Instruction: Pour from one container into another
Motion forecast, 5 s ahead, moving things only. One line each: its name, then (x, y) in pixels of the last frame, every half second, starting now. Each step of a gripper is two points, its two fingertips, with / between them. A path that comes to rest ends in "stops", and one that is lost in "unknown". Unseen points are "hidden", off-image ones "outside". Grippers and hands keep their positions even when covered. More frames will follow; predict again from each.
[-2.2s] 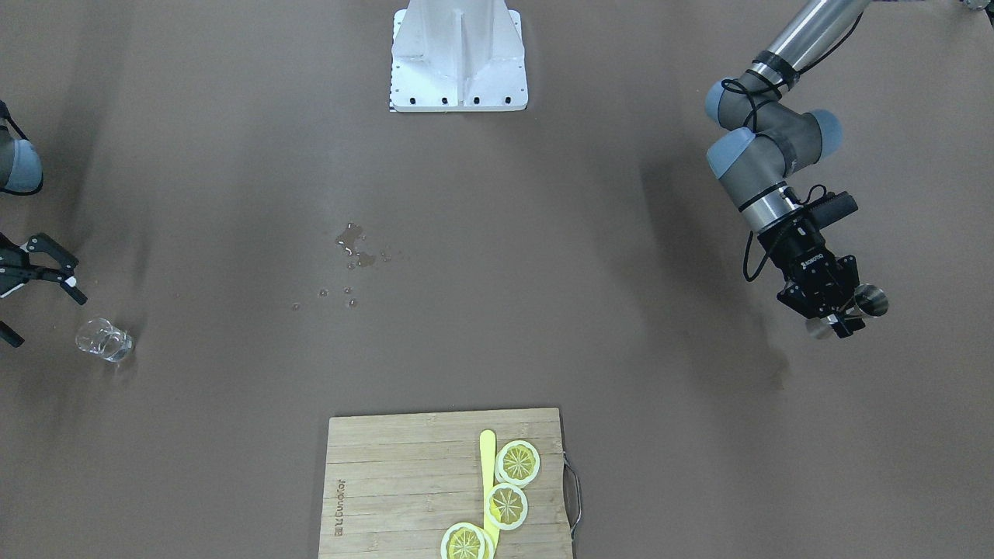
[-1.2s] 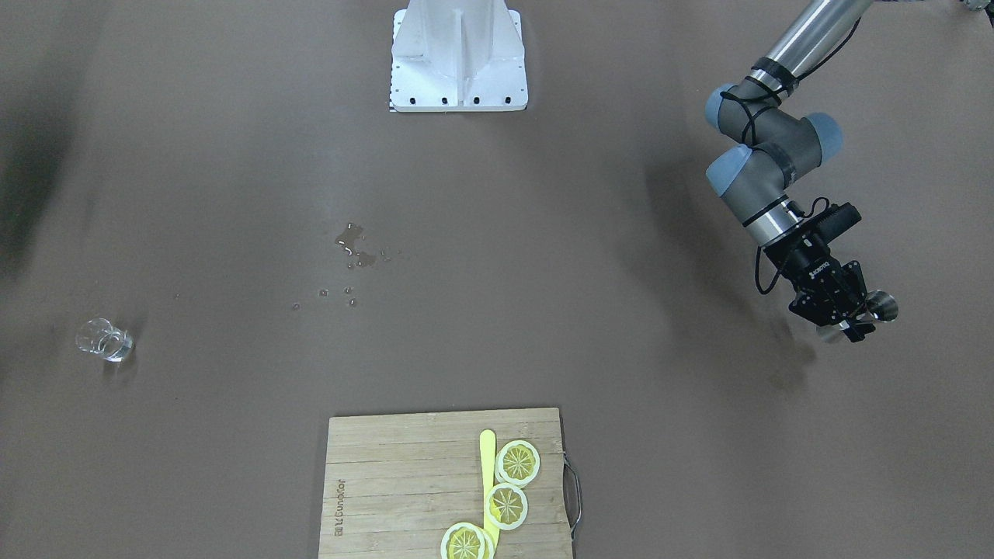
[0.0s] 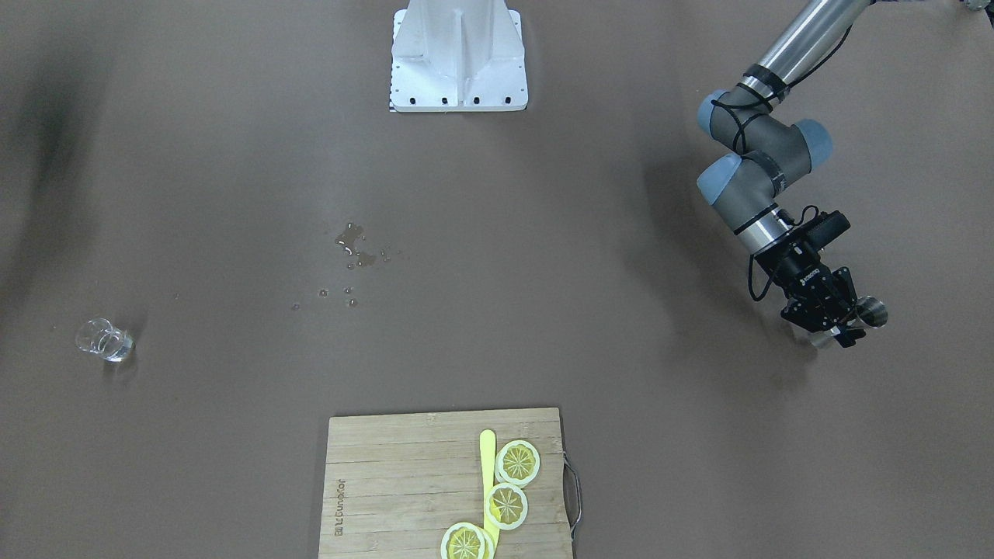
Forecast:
robot's left gripper: (860, 339)/(852, 346) (861, 337)/(848, 348) (867, 325)/(835, 351) (868, 320)/(831, 350) (882, 304)/(843, 335) (897, 277)/(854, 309) (897, 246)/(844, 277) (858, 226)/(794, 250) (785, 222)/(716, 233) (738, 225)/(672, 219) (822, 253)/(752, 231)

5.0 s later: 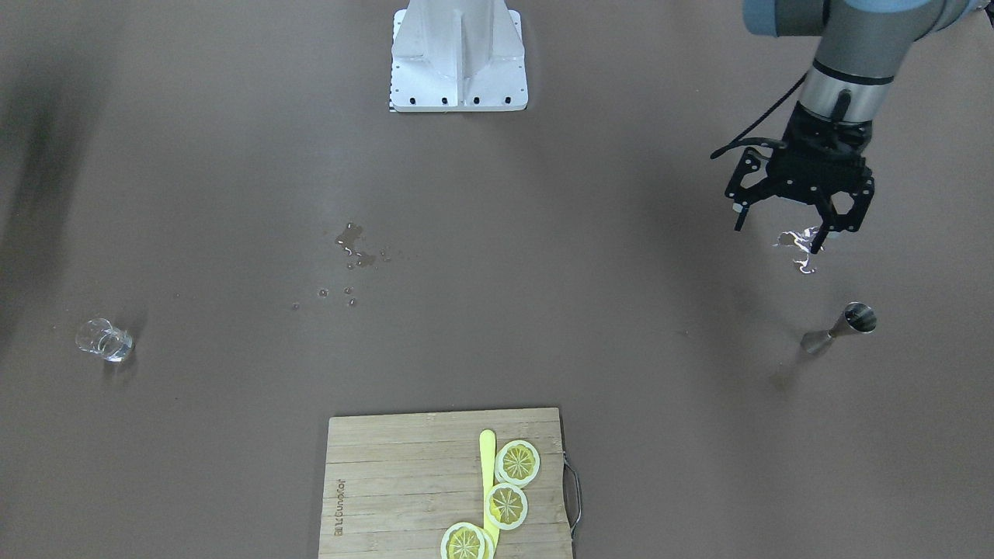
robot's left gripper: (810, 251)/(742, 230) (961, 259)/(884, 235) outside/(974, 204) outside/(992, 173) outside outside outside outside outside outside outside

